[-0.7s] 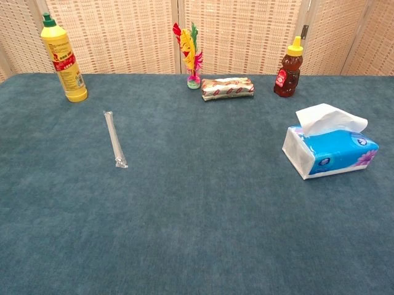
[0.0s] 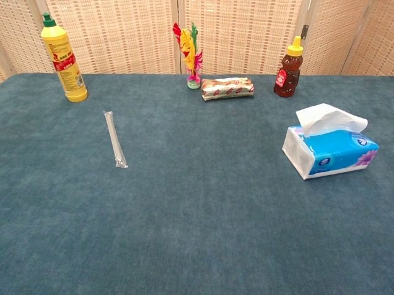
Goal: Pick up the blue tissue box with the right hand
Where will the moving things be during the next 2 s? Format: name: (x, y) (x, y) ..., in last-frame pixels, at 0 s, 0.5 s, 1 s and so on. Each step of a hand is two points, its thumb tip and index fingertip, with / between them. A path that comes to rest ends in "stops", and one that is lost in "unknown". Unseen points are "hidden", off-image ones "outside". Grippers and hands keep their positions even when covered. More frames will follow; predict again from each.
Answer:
white tissue sheet: (329, 120) (329, 120) (328, 122) (328, 107) (340, 60)
robot hand with orange thumb: outside (360, 128)/(347, 102) (345, 131)/(348, 122) (350, 107)/(354, 101) (386, 45)/(390, 39)

